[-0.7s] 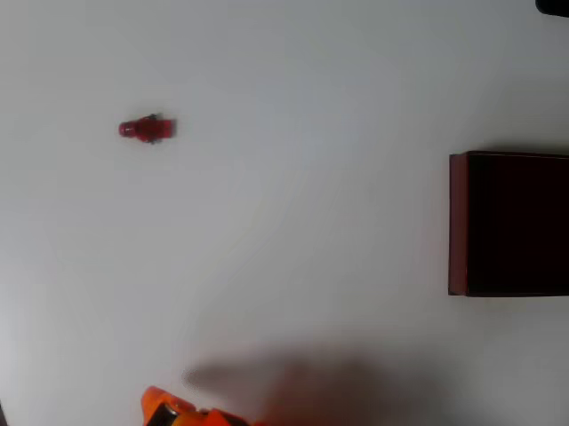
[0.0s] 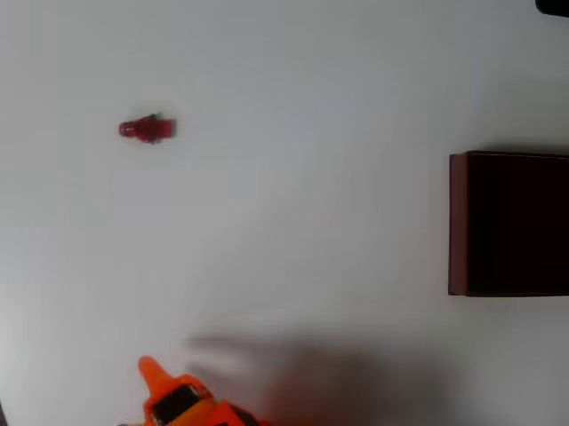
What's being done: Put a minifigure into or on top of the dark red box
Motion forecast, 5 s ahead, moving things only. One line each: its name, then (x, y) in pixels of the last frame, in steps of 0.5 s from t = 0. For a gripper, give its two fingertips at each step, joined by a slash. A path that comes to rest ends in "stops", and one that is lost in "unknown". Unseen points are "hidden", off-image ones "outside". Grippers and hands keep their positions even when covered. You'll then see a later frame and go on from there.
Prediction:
orange gripper: (144, 359)/(149, 410) (155, 313)/(160, 363) (167, 267)/(170, 316) (166, 220)/(169, 269) (162, 173)/(165, 223) (157, 128)/(161, 180) (145, 114)/(149, 163) (138, 112)/(144, 157) (134, 113)/(142, 157) (148, 109)/(154, 154) (153, 110)/(159, 150)

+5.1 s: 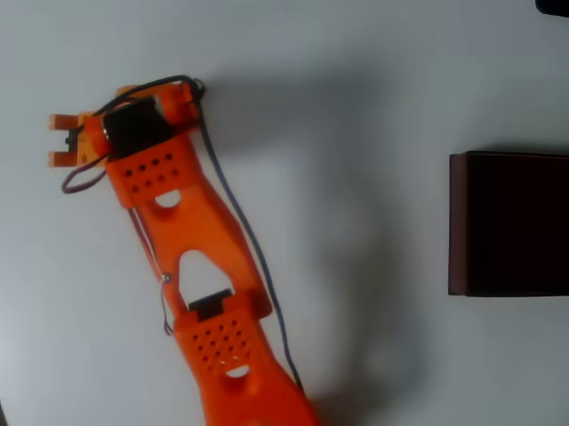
red minifigure: hidden hidden hidden hidden hidden (447, 256) (553, 278) (526, 248) (510, 235) (505, 233) (505, 233)
orange gripper: (154, 111)/(159, 149) (153, 114)/(158, 146) (153, 117)/(157, 142) (164, 119)/(167, 140) (255, 143)/(250, 164) (464, 248)/(442, 266) (562, 269)/(541, 286) (535, 241)/(510, 262) (381, 254)/(369, 278) (209, 305)/(210, 325) (167, 343)/(164, 357)

